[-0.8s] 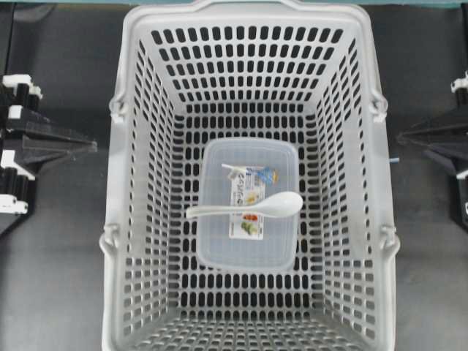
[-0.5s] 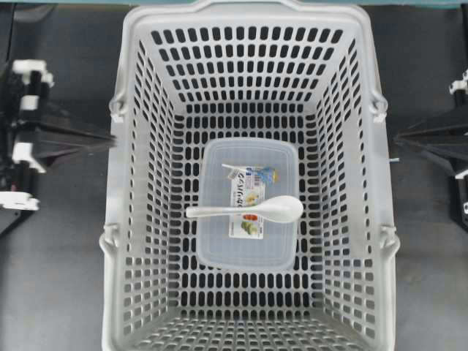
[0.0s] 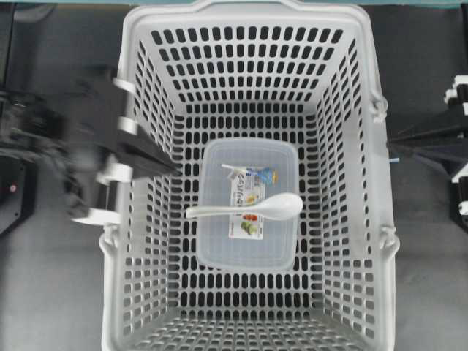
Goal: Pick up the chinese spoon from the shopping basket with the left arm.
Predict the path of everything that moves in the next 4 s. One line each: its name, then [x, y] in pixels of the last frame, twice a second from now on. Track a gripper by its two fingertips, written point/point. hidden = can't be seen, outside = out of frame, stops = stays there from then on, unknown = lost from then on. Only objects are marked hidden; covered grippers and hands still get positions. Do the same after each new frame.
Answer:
white chinese spoon: [252, 209] [252, 208] hidden hidden [253, 213] [257, 200] [260, 191] stops
robot's left gripper: [180, 166]/[180, 171] [235, 184]/[235, 189] [260, 178]/[254, 228] [248, 188]/[242, 235] [245, 209]/[243, 220] [256, 194]/[255, 206] [258, 183]/[257, 196] stops
robot's right gripper: [408, 144]/[407, 132] [414, 161]/[410, 105] [414, 159]/[411, 103] stops

